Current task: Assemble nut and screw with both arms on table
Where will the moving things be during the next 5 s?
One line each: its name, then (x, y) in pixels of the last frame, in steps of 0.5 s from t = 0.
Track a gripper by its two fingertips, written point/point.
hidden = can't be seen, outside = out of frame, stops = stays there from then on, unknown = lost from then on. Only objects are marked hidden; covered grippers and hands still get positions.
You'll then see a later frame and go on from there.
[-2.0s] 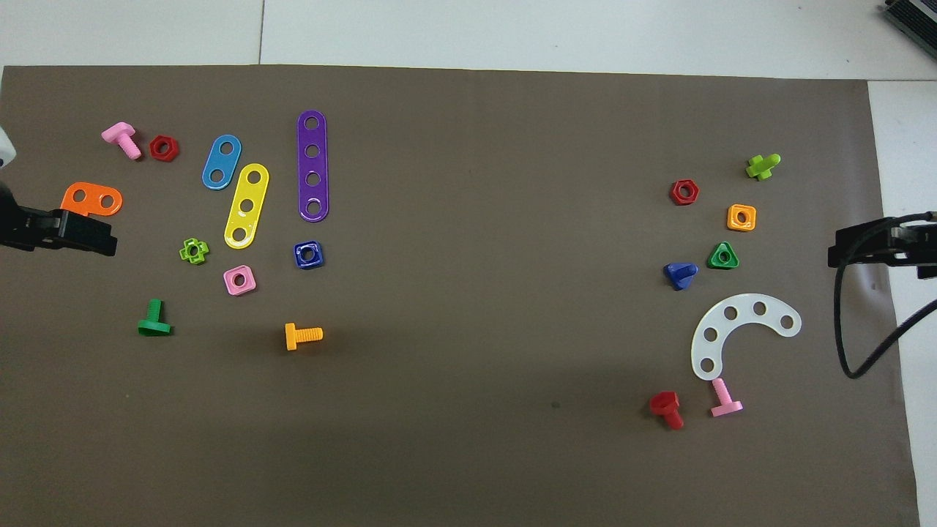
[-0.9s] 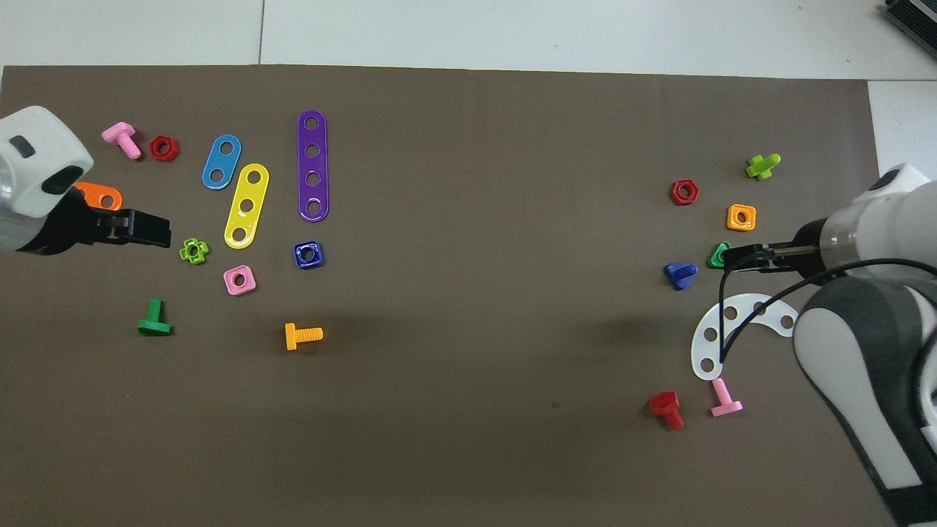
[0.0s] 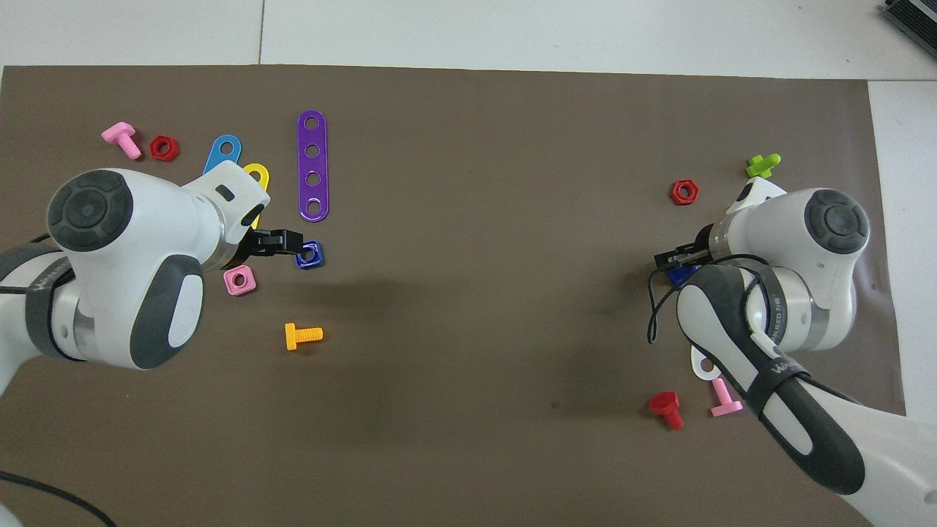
blue square nut: (309, 255) (309, 255) (309, 255) (309, 255) (308, 255) (305, 249) (307, 234) (328, 222) (351, 213) (387, 208) (434, 204)
blue screw: (679, 274) (679, 274) (679, 274) (679, 274) (647, 257) (555, 229) (477, 228) hidden hidden (460, 225) (460, 225)
robot's left gripper: (291, 244)/(234, 246) (318, 243)/(269, 246) (324, 245)/(283, 248) (321, 248)/(288, 250) (320, 250)/(290, 251) (317, 248)/(293, 249) (316, 227)/(290, 228) (340, 213)/(314, 216) (359, 206)/(332, 210) (403, 204)/(376, 208) (445, 198)/(418, 203)
robot's right gripper: (697, 250)/(661, 260) (690, 259)/(667, 265) (688, 263)/(669, 268) (684, 265)/(674, 268) (668, 251)/(658, 252) (556, 210)/(544, 209) (464, 220)/(453, 218) (462, 218)/(452, 217) (495, 212)/(448, 204) (651, 166)/(591, 149) (856, 206)/(782, 190)

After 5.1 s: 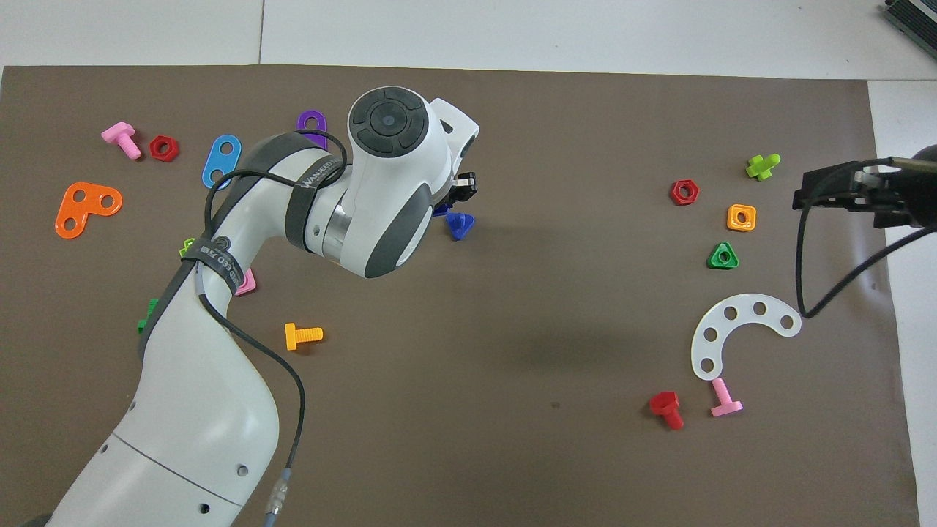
blue square nut: (442, 203) hidden hidden hidden hidden hidden hidden hidden (460, 222) stops
robot's left gripper: (449, 198)/(422, 202) (472, 215)/(446, 218) (475, 218)/(449, 221) (474, 219)/(448, 222) (473, 219)/(448, 222) (474, 216)/(449, 220) (473, 212)/(447, 215) (474, 211)/(448, 214) (484, 208)/(435, 215) (442, 190)/(389, 199) (280, 164)/(217, 167)
robot's right gripper: (883, 219)/(805, 203) (912, 241)/(832, 227) (908, 249)/(828, 235) (907, 251)/(827, 237) (909, 257)/(828, 243) stops

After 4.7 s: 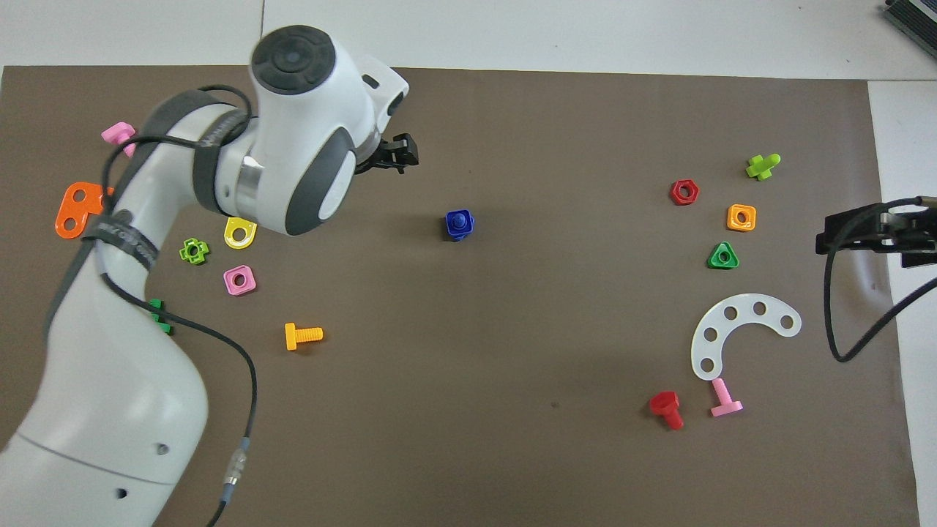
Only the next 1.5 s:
robot's left gripper: (398, 164)/(341, 173) (228, 182)/(164, 183) (125, 217)/(52, 216) (105, 224)/(25, 221)

